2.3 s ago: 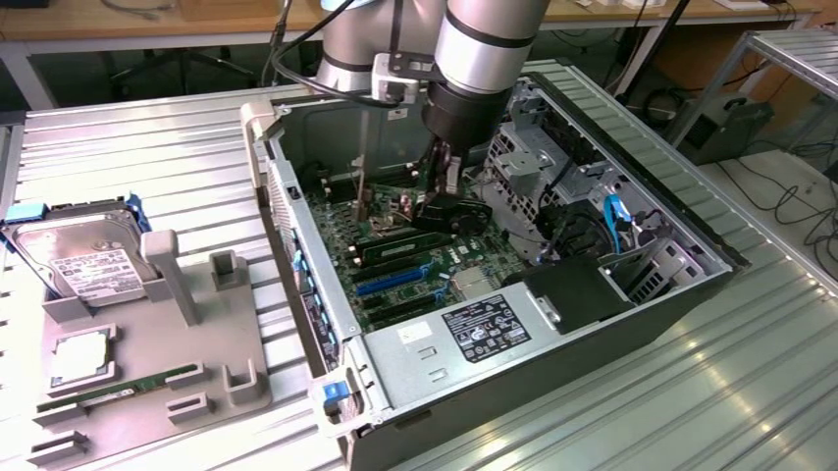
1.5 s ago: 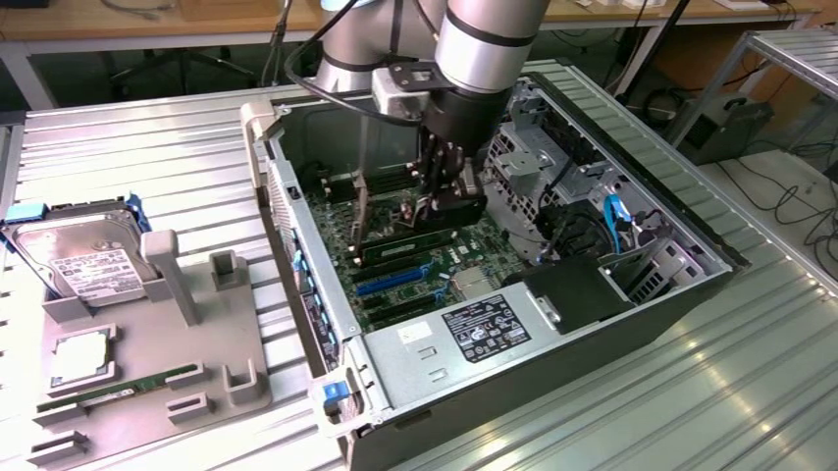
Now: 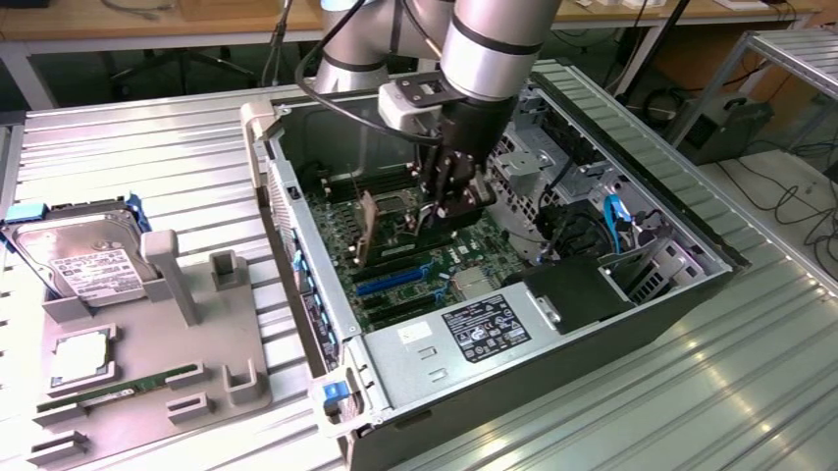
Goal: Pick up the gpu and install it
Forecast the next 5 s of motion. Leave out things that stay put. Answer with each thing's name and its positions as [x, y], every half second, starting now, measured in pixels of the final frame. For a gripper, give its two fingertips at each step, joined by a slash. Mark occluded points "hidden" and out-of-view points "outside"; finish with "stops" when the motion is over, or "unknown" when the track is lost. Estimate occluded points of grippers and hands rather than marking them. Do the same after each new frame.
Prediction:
graphics card with metal bracket: [423, 218] [425, 223] [426, 226] [426, 226] [421, 227] [416, 228] [412, 228] stops
gripper: [428, 211]/[435, 222] [430, 216]/[437, 226] [431, 219]/[437, 229] [429, 221]/[436, 231] [426, 222]/[432, 233] [421, 221]/[428, 232] stops

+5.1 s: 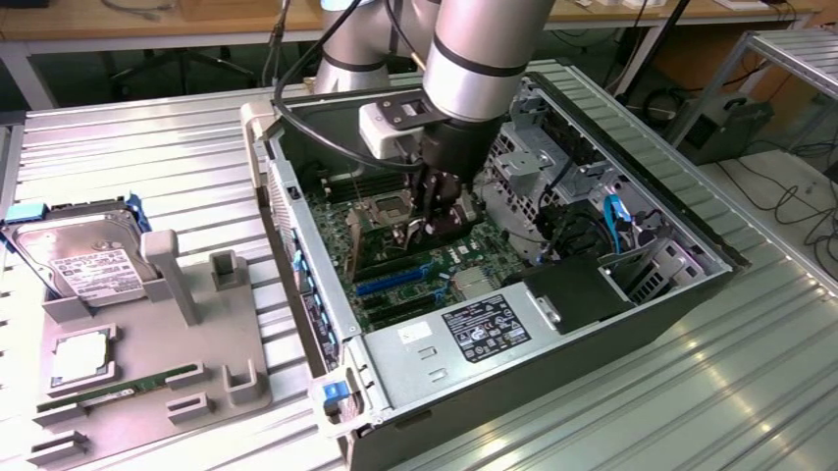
graphics card with metal bracket: [407, 229] [407, 230] [406, 231] [405, 231] [403, 232] [401, 232] [399, 233] [398, 235] [396, 237] [394, 239] [391, 242]
gripper: [418, 226]/[425, 236] [418, 226]/[424, 237] [417, 226]/[424, 237] [416, 227]/[422, 238] [415, 228]/[421, 239] [413, 229]/[419, 240] [411, 230]/[417, 241] [409, 231]/[415, 242] [407, 232]/[413, 242] stops

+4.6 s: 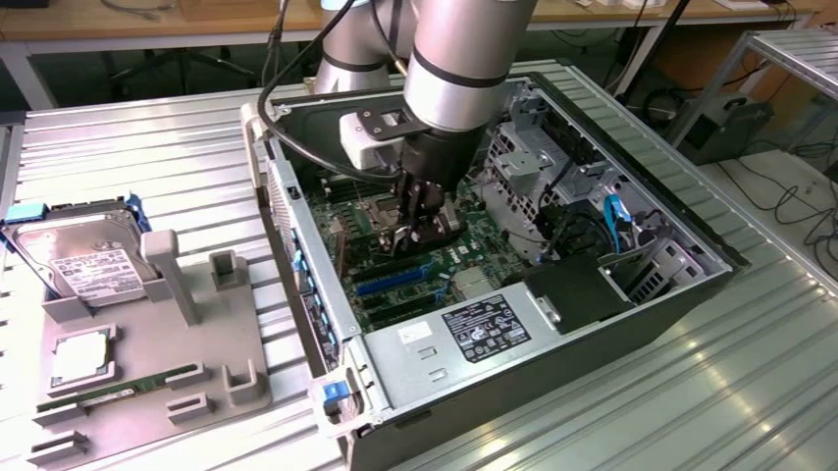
graphics card with metal bracket: [394, 239] [390, 242] [387, 245] [385, 247] [384, 249] stops
gripper: [405, 233]/[411, 244] [401, 235]/[408, 246] [398, 238]/[404, 249] [396, 242]/[402, 253] [393, 244]/[399, 254] stops

